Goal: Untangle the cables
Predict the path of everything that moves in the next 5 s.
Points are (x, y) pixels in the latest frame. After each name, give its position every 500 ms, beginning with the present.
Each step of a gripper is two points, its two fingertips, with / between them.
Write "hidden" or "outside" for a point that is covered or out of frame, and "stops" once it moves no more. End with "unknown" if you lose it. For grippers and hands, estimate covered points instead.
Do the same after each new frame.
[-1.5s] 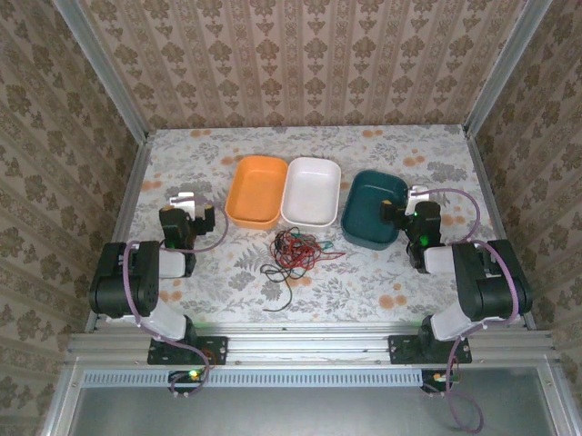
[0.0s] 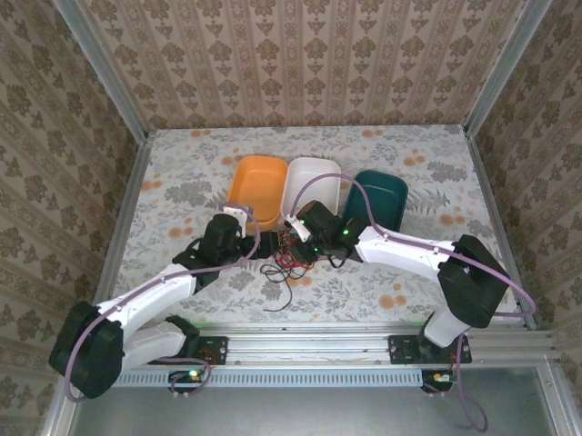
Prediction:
black cable: (282, 268) (290, 251) (298, 234) (317, 207) (349, 176) (376, 163) (370, 183) (377, 166) (386, 159) (379, 181) (373, 203)
robot's left gripper: (248, 232)/(276, 234) (261, 245)/(287, 249) (274, 238)/(294, 241) (270, 242)/(290, 245) stops
robot's right gripper: (294, 249)/(299, 244) (294, 237)/(294, 236) (303, 221)/(303, 221) (355, 175)/(356, 174) (419, 118)/(420, 118) (416, 117)/(417, 117) (406, 164)/(407, 164) (416, 132)/(417, 132) (424, 121)/(425, 121) (416, 153)/(417, 154) (410, 197)/(410, 197)

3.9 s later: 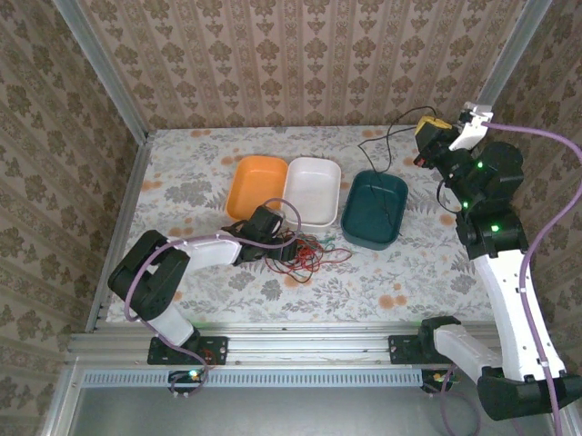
black cable: (387, 154) (381, 176) (374, 198) (374, 213) (369, 216) (366, 216) (368, 216) stops
robot's right gripper: (425, 118)/(426, 118) (417, 147)/(418, 147) (412, 192)/(412, 192) (416, 221)/(416, 221) (398, 213)/(399, 213) (377, 195)/(378, 195) (395, 196)/(396, 196) (394, 200)/(394, 200) (384, 185)/(403, 188) (363, 208)/(381, 209) (332, 246)/(347, 244)

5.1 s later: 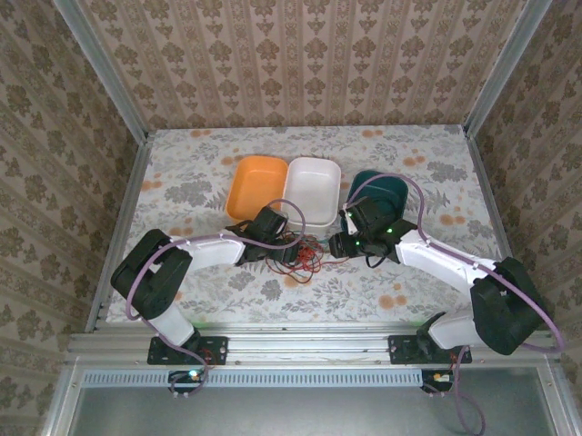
black cable: (293, 248) (293, 248) (293, 248) (290, 244) (282, 234) (275, 223) (273, 221) (280, 232) (286, 240) (293, 235) (304, 223)
red cables: (306, 257) (303, 257) (301, 257) (299, 255) (295, 251) (292, 246) (292, 245) (296, 248) (299, 251) (301, 255) (307, 264)
green cables: (311, 243) (310, 243) (308, 243) (305, 241) (300, 234) (295, 227) (295, 226) (302, 234) (308, 240) (310, 243) (316, 245)
robot's left gripper: (269, 241)/(295, 248) (257, 244)/(284, 247) (259, 244)/(278, 244) (267, 233)/(280, 233) (277, 233)/(277, 234) (270, 202)/(270, 202) (260, 158)/(260, 158) (280, 180)/(281, 180) (296, 200)/(296, 200) (270, 196)/(287, 207) (285, 212)/(300, 221)
robot's right gripper: (333, 246)/(348, 243) (324, 253)/(339, 249) (320, 244)/(334, 240) (321, 244)/(336, 239) (317, 248)/(331, 244) (313, 261)/(326, 257) (312, 261)/(325, 257) (313, 222)/(325, 215) (299, 204)/(305, 200) (311, 191)/(311, 190) (321, 179)/(322, 178)

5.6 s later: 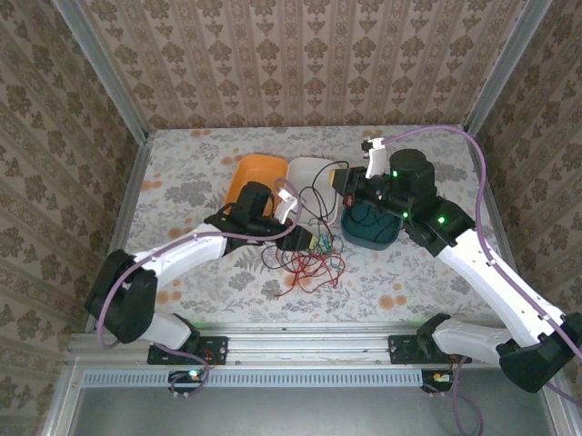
black cable: (310, 217) (319, 207) (362, 176) (388, 153) (464, 113) (453, 105) (443, 98) (388, 152) (377, 195) (383, 212) (379, 218)
robot's left gripper: (310, 233)/(317, 239) (303, 240)/(303, 240) (296, 248)/(296, 248) (292, 243)/(293, 243) stops
robot's right gripper: (331, 171)/(332, 171) (352, 158)/(353, 158) (401, 113)/(402, 113) (444, 72)/(446, 72) (545, 38)/(548, 38) (517, 30)/(520, 30) outside (424, 102)/(426, 102) (419, 162)/(421, 162) (452, 186)/(454, 187) (416, 196)/(417, 196)

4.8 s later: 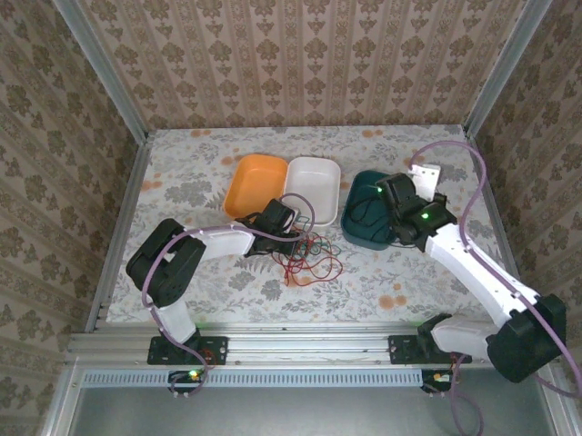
red cables: (305, 261) (305, 261) (305, 261) (305, 261) (305, 261) (305, 261) (303, 262) (300, 264) (300, 265) (299, 268) (290, 276)
green cables: (312, 243) (312, 243) (312, 243) (312, 243) (312, 243) (312, 243) (308, 245) (301, 248) (303, 249) (307, 250) (304, 259)
robot's left gripper: (295, 241)/(295, 241) (294, 242)/(295, 242) (295, 242)/(295, 242) (294, 242)/(295, 242) (295, 241)/(295, 242) (295, 241)/(295, 242) (287, 246)/(291, 247) (267, 232)/(279, 234) (290, 239)/(312, 249) (303, 246)/(307, 248) (294, 253)/(295, 253)
robot's right gripper: (434, 194)/(435, 195) (401, 186)/(402, 186) (403, 171)/(405, 172) (389, 192)/(390, 192) (384, 182)/(400, 186) (388, 181)/(406, 185) (328, 232)/(343, 228) (309, 247)/(322, 242) (314, 233)/(328, 230) (326, 232)/(340, 229) (326, 231)/(336, 230)

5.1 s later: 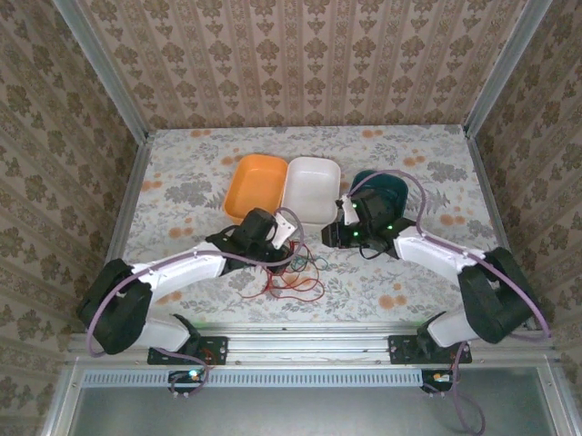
black cable: (292, 258) (293, 258) (295, 256) (323, 237) (350, 217) (380, 199) (403, 188) (386, 193) (378, 210) stops
red cables: (288, 278) (288, 278) (288, 277) (295, 270) (302, 263) (308, 258) stops
green cables: (303, 261) (304, 261) (304, 260) (307, 254) (310, 247) (316, 247) (330, 263) stops
robot's left gripper: (294, 253)/(294, 254) (294, 253)/(295, 254) (293, 251)/(294, 252) (292, 252)/(293, 253) (301, 240)/(301, 240) (283, 251)/(290, 253) (280, 256)/(285, 257) (280, 255)/(285, 257) (281, 254)/(286, 255) (283, 251)/(288, 253) (285, 249)/(290, 251)
robot's right gripper: (322, 236)/(331, 235) (301, 246)/(309, 245) (302, 247)/(302, 247) (339, 204)/(340, 203) (405, 172)/(406, 172) (427, 157)/(428, 157) (447, 130)/(448, 130) (413, 141)/(414, 141) (399, 191)/(399, 192) (383, 191)/(394, 193) (382, 178)/(401, 182)

